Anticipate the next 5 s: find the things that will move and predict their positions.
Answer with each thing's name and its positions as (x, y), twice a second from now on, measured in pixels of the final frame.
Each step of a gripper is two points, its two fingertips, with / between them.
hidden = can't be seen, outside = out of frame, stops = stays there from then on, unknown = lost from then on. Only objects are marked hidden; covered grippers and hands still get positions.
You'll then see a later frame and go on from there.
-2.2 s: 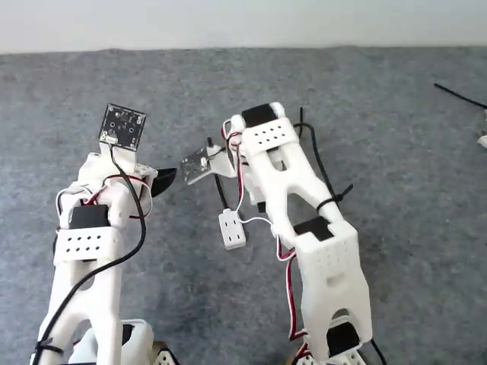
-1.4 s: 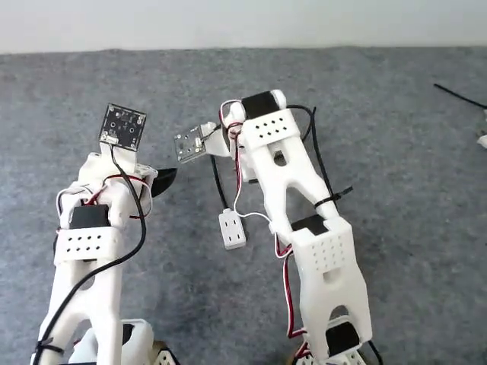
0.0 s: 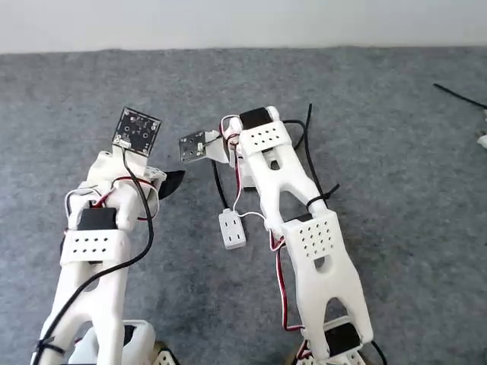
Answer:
white plug with black cord: (275, 176) (279, 179) (294, 181) (294, 181) (294, 181) (296, 181) (302, 181) (302, 181) (299, 181) (295, 181) (292, 179)
right gripper: (261, 170)/(263, 190) (264, 173)/(264, 191) (285, 173)/(283, 191) (285, 174)/(283, 191) (285, 174)/(283, 192) (287, 173)/(285, 191) (298, 168)/(295, 185) (296, 170)/(293, 187) (294, 172)/(291, 188) stops

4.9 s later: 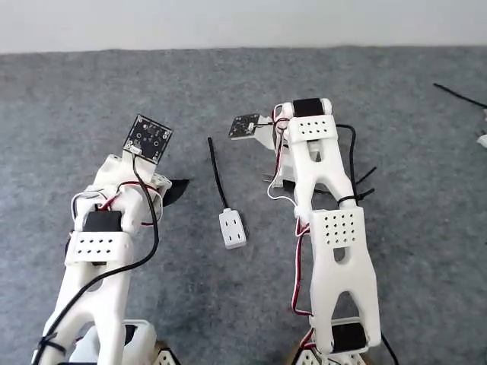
white plug with black cord: (292, 182) (292, 167) (291, 153) (280, 143) (266, 137) (267, 134) (266, 131) (264, 133) (266, 134) stops
left gripper: (144, 156)/(189, 179) (144, 156)/(190, 179) (144, 156)/(190, 178) (146, 144)/(195, 165) (154, 122)/(209, 145) (180, 104)/(237, 131) (186, 101)/(245, 127) (185, 102)/(243, 128) (183, 102)/(242, 129) (178, 99)/(239, 124) (171, 91)/(235, 116)
right gripper: (292, 174)/(289, 189) (291, 159)/(288, 174) (290, 144)/(287, 159) (278, 133)/(275, 149) (263, 127)/(259, 144) (264, 124)/(259, 141) (263, 121)/(258, 139) (260, 123)/(255, 141) (262, 124)/(257, 143) stops

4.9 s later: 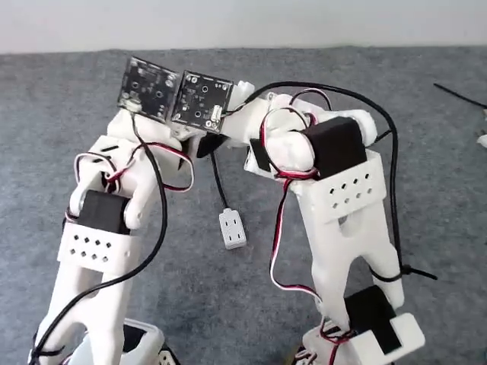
white plug with black cord: (268, 136) (269, 137) (271, 135) (271, 134) (271, 132) (271, 131) (268, 134) (262, 142) (258, 152) (255, 160) (244, 195)
left gripper: (172, 92)/(236, 117) (167, 85)/(232, 109) (164, 87)/(229, 111) (169, 94)/(234, 119) (174, 101)/(239, 126) (179, 108)/(244, 134) (181, 115)/(244, 137) (149, 111)/(214, 124) (98, 129)/(161, 127) (68, 149)/(130, 139) (71, 152)/(132, 143)
right gripper: (264, 126)/(259, 144) (266, 127)/(260, 145) (267, 125)/(262, 144) (267, 125)/(260, 143) (267, 124)/(259, 142) (266, 123)/(258, 141) (264, 127)/(255, 144) (258, 135)/(248, 150) (259, 149)/(247, 158) (259, 160)/(244, 167) (250, 199)/(235, 205)

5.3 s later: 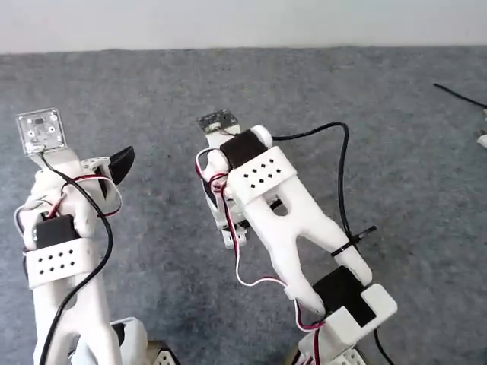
white power strip with black cord: (231, 224) (231, 224) (231, 224) (232, 224) (232, 224) (233, 224) (234, 224) (235, 225) (245, 221) stops
white plug with black cord: (238, 215) (231, 224) (226, 220) (231, 218) (235, 218) (236, 220) (238, 222) (241, 227) (273, 230) (278, 233) (278, 233)
left gripper: (73, 154)/(133, 146) (74, 155)/(133, 147) (75, 157)/(135, 148) (75, 157)/(135, 148) (75, 157)/(135, 148) (75, 157)/(135, 148) (75, 157)/(135, 148) (75, 157)/(135, 148) (84, 156)/(143, 151) (103, 155)/(164, 160) (129, 198)/(182, 208)
right gripper: (245, 222)/(229, 228) (240, 233)/(225, 239) (234, 227)/(219, 231) (238, 223)/(224, 227) (242, 222)/(228, 225) (244, 224)/(229, 227) (245, 225)/(230, 229) (246, 230)/(231, 234) (273, 168)/(249, 175) (320, 128)/(293, 132) (329, 190)/(304, 197)

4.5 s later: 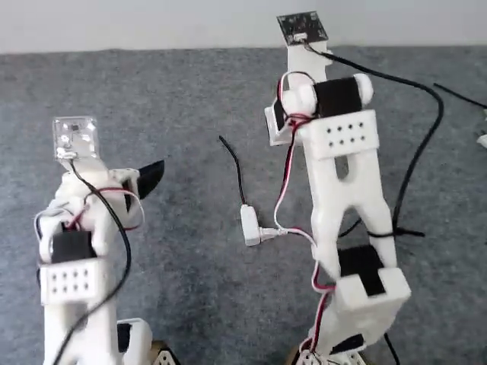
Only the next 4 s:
left gripper: (103, 155)/(164, 160) (129, 198)/(182, 208) (144, 224)/(191, 238) (151, 239)/(193, 255) (155, 248)/(193, 267) (155, 252)/(193, 272) stops
right gripper: (320, 128)/(293, 132) (329, 190)/(304, 197) (334, 228)/(310, 234) (336, 248)/(312, 254) (336, 259)/(314, 265) stops

